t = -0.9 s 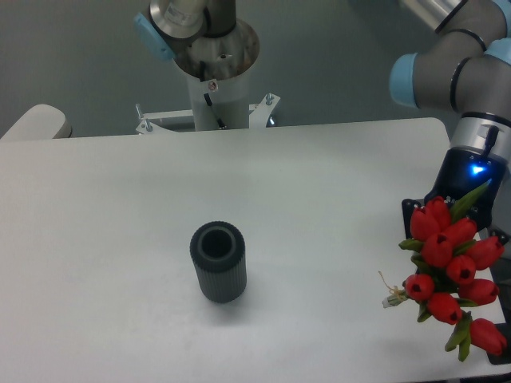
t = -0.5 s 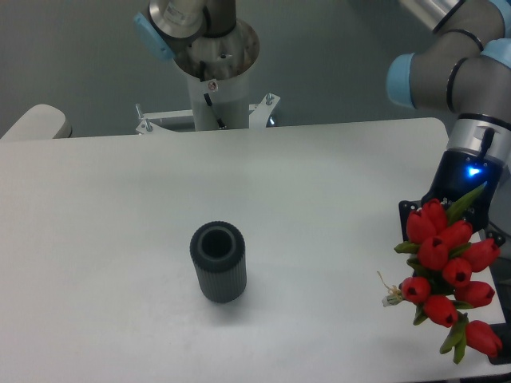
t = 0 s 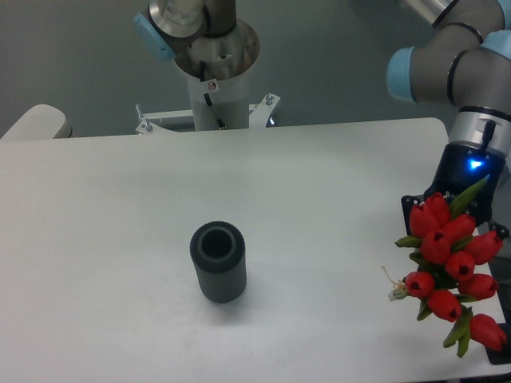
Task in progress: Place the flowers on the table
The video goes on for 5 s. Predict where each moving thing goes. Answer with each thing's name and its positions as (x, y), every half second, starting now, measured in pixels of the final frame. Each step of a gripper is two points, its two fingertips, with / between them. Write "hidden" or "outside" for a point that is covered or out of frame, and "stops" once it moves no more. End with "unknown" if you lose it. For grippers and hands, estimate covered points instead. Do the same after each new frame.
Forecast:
red tulip bouquet: (448, 269) (433, 270) (401, 269) (377, 254) (363, 248) (351, 251) (351, 258) stops
gripper: (439, 285)/(415, 276) (443, 276)/(420, 270) (419, 267)/(400, 260) (400, 246)/(385, 238) (380, 237)/(367, 229) (367, 247)/(354, 237) (393, 270)/(358, 246) (428, 308)/(383, 280) (454, 301)/(402, 273) (487, 279)/(435, 248) (486, 277)/(435, 246)

